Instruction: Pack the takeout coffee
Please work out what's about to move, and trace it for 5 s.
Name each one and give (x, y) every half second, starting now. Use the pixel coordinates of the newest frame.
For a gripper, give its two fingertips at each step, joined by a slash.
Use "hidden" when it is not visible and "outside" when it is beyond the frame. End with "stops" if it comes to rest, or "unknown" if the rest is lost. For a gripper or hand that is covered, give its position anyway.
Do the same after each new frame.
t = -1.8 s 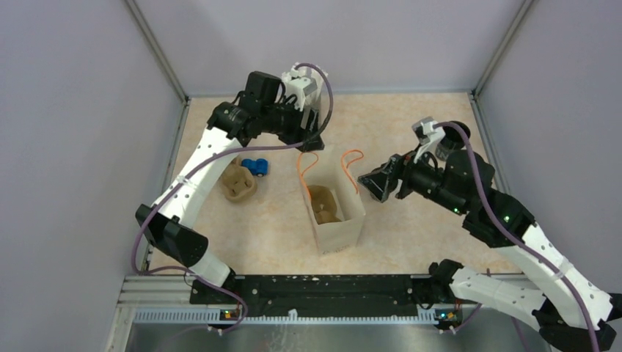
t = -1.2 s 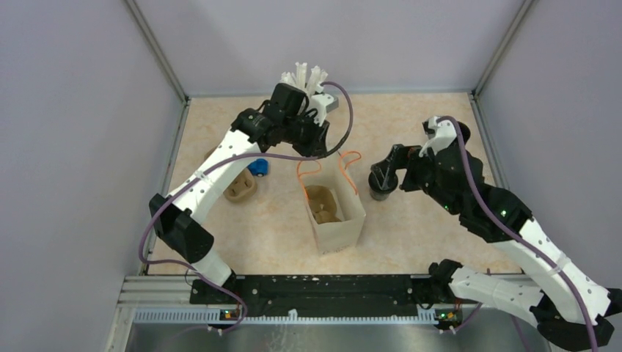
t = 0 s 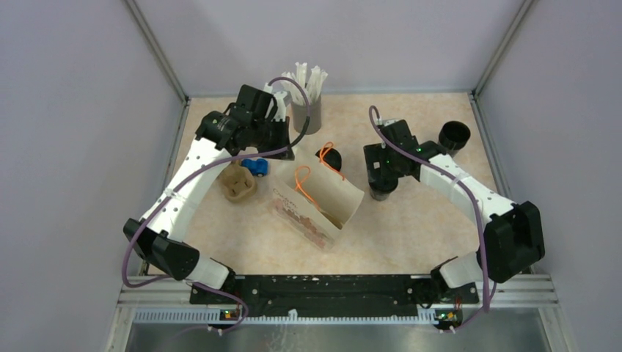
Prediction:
paper bag with orange handles: (317, 200) (317, 200) (317, 200) (317, 200) (317, 200) (321, 202) (331, 194) (343, 193) (351, 192) stops
black lidded coffee cup: (381, 185) (381, 185) (381, 185) (381, 185) (381, 185) (382, 185) (401, 178) (407, 148) (395, 129) (374, 144) (369, 159)
brown pulp cup carrier: hidden hidden hidden hidden hidden (325, 214) (332, 205) (345, 203) hidden hidden hidden
robot's left gripper: (293, 157)/(293, 157) (293, 157)/(293, 157) (293, 156)/(293, 156) (292, 157)/(292, 157) (292, 157)/(292, 157) (294, 158)/(294, 158) (311, 153)/(311, 153) (320, 154)/(322, 152) (302, 150)/(320, 146) (307, 151)/(324, 150) (311, 150)/(328, 150)
robot's right gripper: (371, 176)/(397, 172) (371, 176)/(396, 171) (372, 176)/(393, 172) (371, 176)/(394, 172) (371, 177)/(395, 173) (373, 177)/(394, 173) (393, 172)/(415, 169) (400, 138)/(424, 136) (399, 122)/(421, 117) (362, 145)/(378, 135) (364, 163)/(383, 151)

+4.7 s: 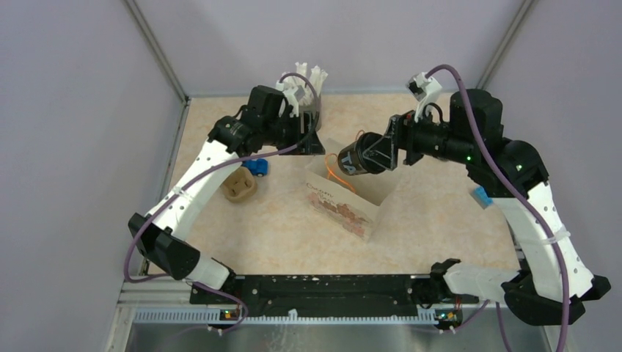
paper bag with orange handles: (352, 192) (358, 188) (365, 183) (372, 183) (368, 187) (368, 189) (375, 190) (381, 191) (385, 193) (388, 196) (390, 198)
black lidded coffee cup: (363, 155) (373, 163) (382, 171) (387, 181) hidden hidden hidden hidden hidden hidden hidden
brown pulp cup carrier: hidden hidden hidden (371, 188) (366, 193) (365, 196) (371, 196) (377, 196) (380, 193) stops
robot's left gripper: (307, 151)/(325, 151) (314, 150)/(327, 150) (344, 148)/(344, 148) (347, 151)/(348, 151) (326, 161)/(338, 165) (321, 168)/(334, 173) (336, 172)/(337, 172) (347, 174)/(347, 174) (357, 161)/(357, 162) (342, 170)/(350, 179) (340, 180)/(351, 191)
robot's right gripper: (365, 152)/(383, 142) (361, 172)/(379, 157) (388, 163)/(412, 149) (381, 185)/(399, 167) (372, 211)/(385, 188) (375, 221)/(385, 196) (381, 217)/(392, 192) (373, 204)/(383, 180) (387, 194)/(397, 171) (383, 216)/(390, 192) (386, 215)/(394, 192)

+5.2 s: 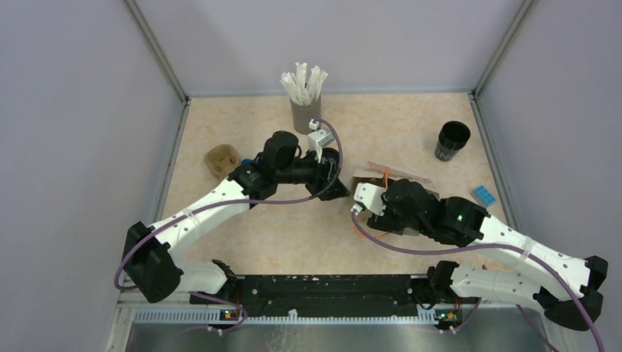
robot's left gripper: (339, 182)/(350, 193) (346, 190)/(349, 193) (350, 194)/(350, 194) (349, 196)/(349, 196) stops
robot's right gripper: (385, 215)/(393, 192) (381, 214)/(388, 191) (379, 211)/(383, 188) (380, 209)/(385, 187) (378, 207)/(381, 185) (378, 206)/(382, 184) (369, 204)/(373, 182) (373, 201)/(378, 180) (384, 209)/(388, 186) (393, 204)/(397, 182) (395, 204)/(396, 182)

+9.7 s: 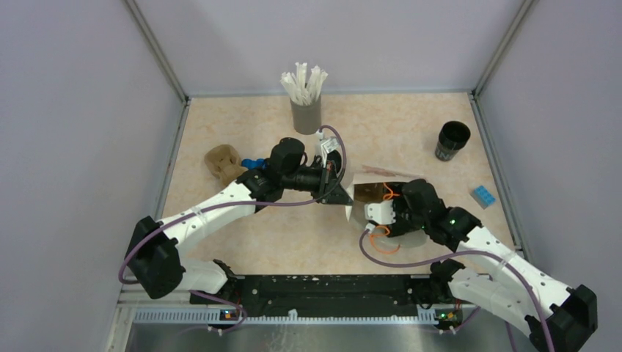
paper bag with orange handles: (391, 204) (391, 202) (391, 199) (392, 198) (394, 196) (394, 195) (394, 194) (395, 191) stops
robot's left gripper: (352, 201)/(352, 201) (353, 202)/(353, 202) (354, 201)/(354, 201) (355, 200)/(355, 200) (355, 200)/(355, 200) (355, 200)/(355, 200) (355, 199)/(355, 199) (359, 195)/(359, 195) (367, 188)/(367, 188) (366, 183)/(367, 183) (349, 174)/(369, 164)
robot's right gripper: (400, 213)/(399, 186) (400, 214)/(399, 189) (398, 208)/(398, 188) (399, 202)/(399, 193) (399, 198)/(400, 192) (401, 199)/(403, 189) (401, 196)/(404, 181) (403, 185)/(408, 170) (407, 180)/(415, 163) (400, 174)/(410, 155) (401, 161)/(419, 140)

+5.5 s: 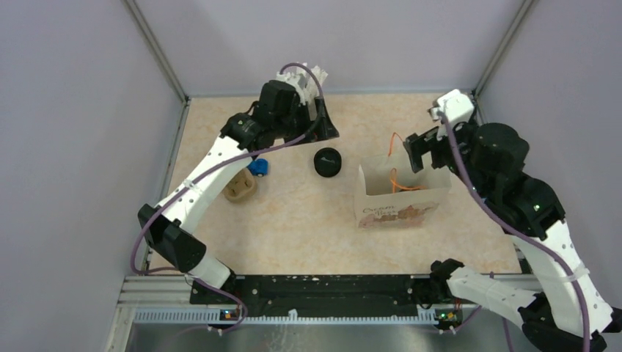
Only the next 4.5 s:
white wrapped straw: (302, 91) (302, 91) (302, 91) (302, 91) (302, 91) (302, 91) (302, 91) (302, 91) (300, 78) (298, 70)
robot's left gripper: (310, 137)/(336, 132) (268, 90)/(288, 84) (272, 77)/(282, 73) (284, 62)/(291, 61) (290, 70)/(296, 69) (289, 71)/(295, 70) (293, 74)/(298, 73) (296, 68)/(296, 68) (294, 53)/(294, 53) (289, 40)/(289, 40)
robot's right gripper: (405, 140)/(440, 122) (418, 154)/(451, 144) (428, 158)/(461, 147) (419, 153)/(450, 145) (416, 152)/(447, 144) (416, 152)/(448, 144) (417, 153)/(449, 145) (417, 153)/(449, 145) (397, 147)/(426, 137) (367, 124)/(394, 107)

